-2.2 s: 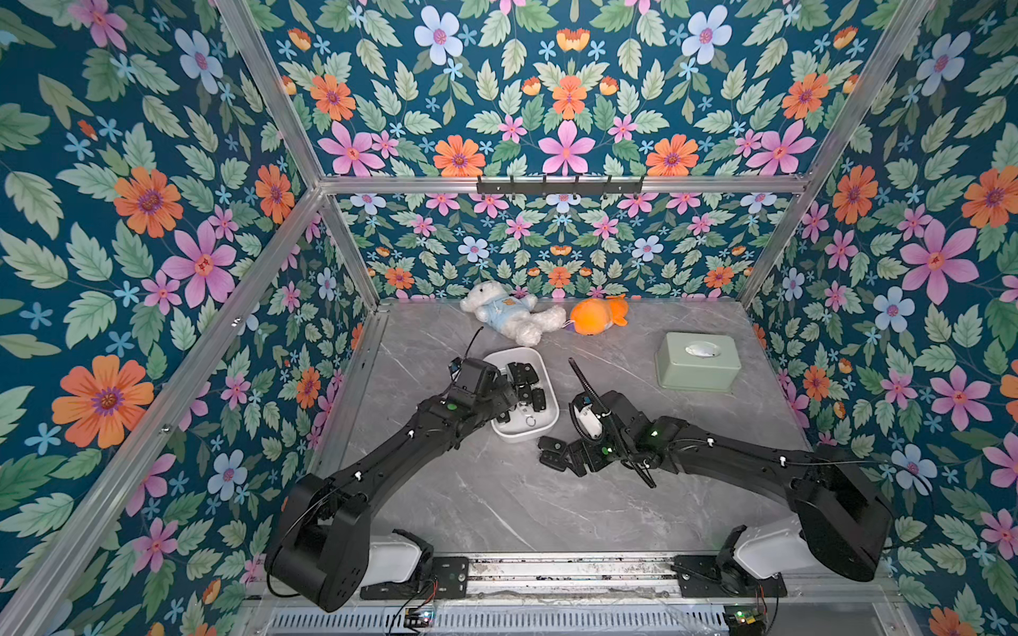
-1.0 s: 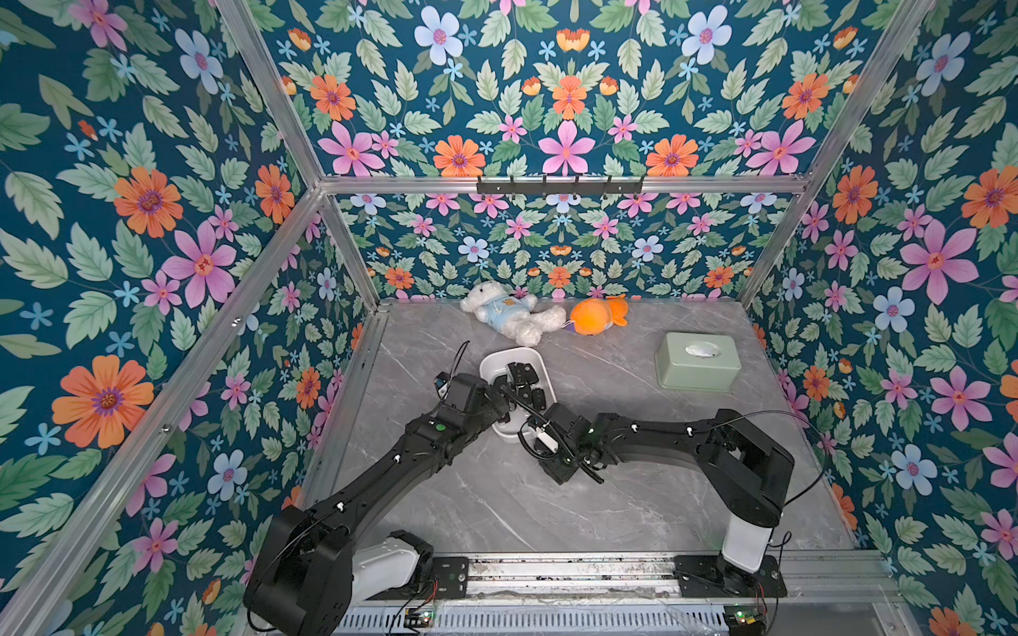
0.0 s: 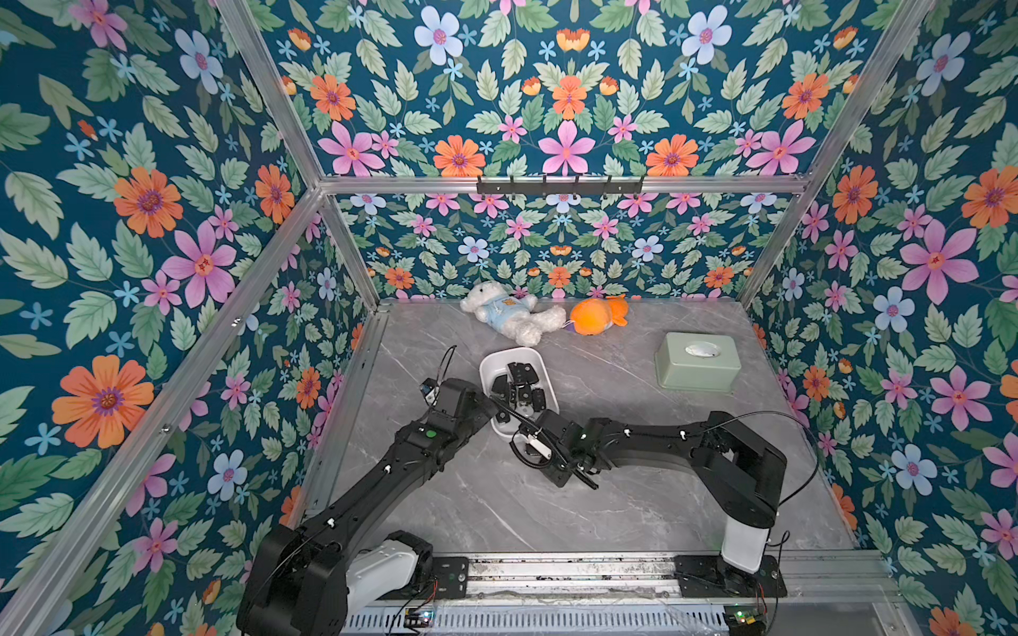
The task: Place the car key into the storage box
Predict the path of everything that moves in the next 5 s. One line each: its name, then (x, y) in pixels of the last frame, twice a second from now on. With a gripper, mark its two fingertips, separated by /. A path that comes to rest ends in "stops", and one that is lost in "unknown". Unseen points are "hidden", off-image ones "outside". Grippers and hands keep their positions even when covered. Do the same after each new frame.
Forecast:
black car key: hidden hidden (566, 421) (529, 396) (519, 391) (519, 391) (519, 391) (519, 391) hidden hidden hidden
robot's left gripper: (460, 429)/(488, 402) (464, 410)/(493, 385) (460, 400)/(487, 374) (451, 397)/(479, 372) (442, 394)/(469, 369) (441, 389)/(467, 364) (445, 389)/(471, 365) (469, 398)/(503, 384) (503, 428)/(540, 432) (516, 445)/(552, 454) (524, 439)/(558, 452)
robot's right gripper: (548, 471)/(557, 460) (559, 469)/(569, 460) (557, 420)/(570, 416) (530, 390)/(543, 388) (528, 390)/(541, 388) (523, 390)/(541, 388) (517, 365)/(539, 362) (545, 372)/(580, 375) (586, 396)/(615, 409) (594, 396)/(622, 411) (601, 395)/(629, 412)

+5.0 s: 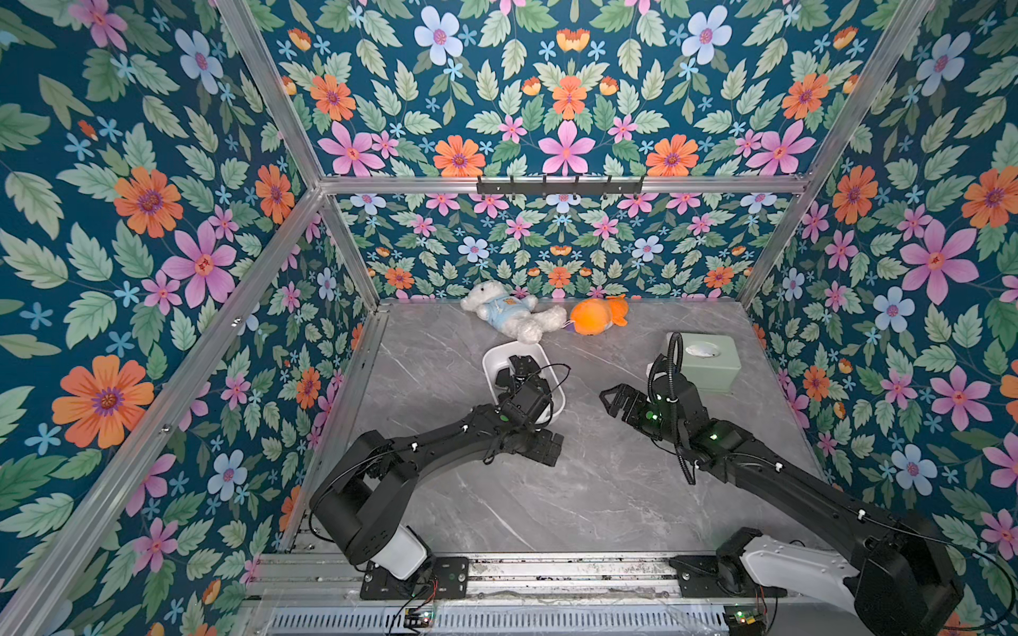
robot's left gripper: (524, 439)/(558, 452) (531, 439)/(563, 453) (537, 446)/(567, 462) (542, 450)/(562, 462) (548, 450)/(562, 458) (550, 451)/(562, 458) (561, 424)/(574, 430) (528, 381)/(542, 381) (507, 361)/(519, 357) (499, 370)/(511, 366) (495, 372)/(514, 365)

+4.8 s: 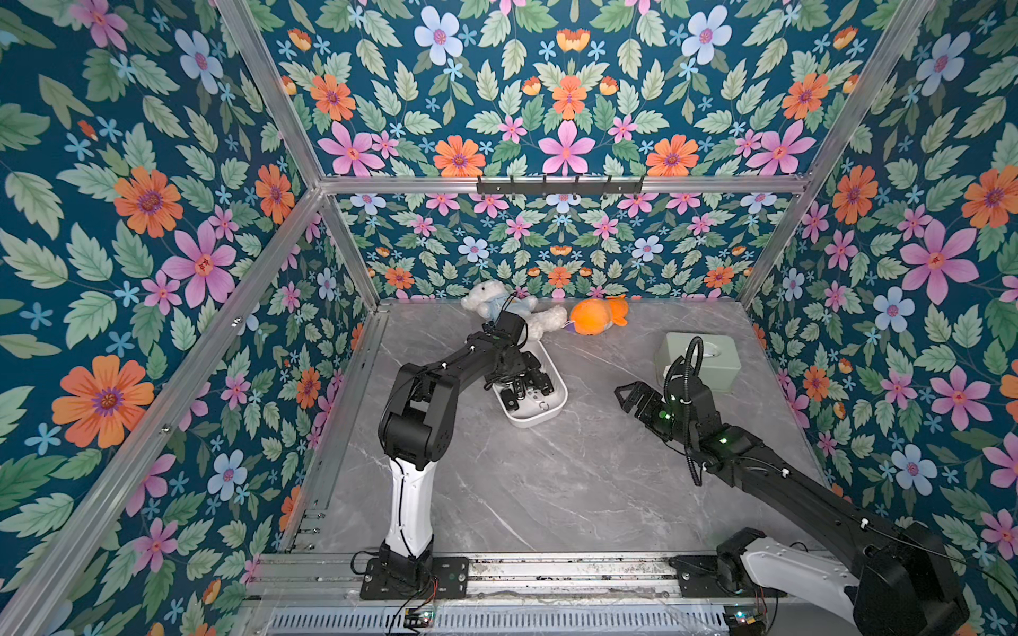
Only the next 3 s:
robot's left gripper: (499, 373)/(511, 369) (489, 362)/(515, 352) (467, 376)/(502, 361) (433, 414)/(471, 398) (397, 422)/(436, 414) (404, 394)/(443, 389) (395, 391)/(434, 383)
robot's right gripper: (616, 391)/(642, 411) (649, 385)/(676, 408) (719, 390)/(754, 416) (719, 392)/(759, 413) (714, 385)/(753, 403) stops

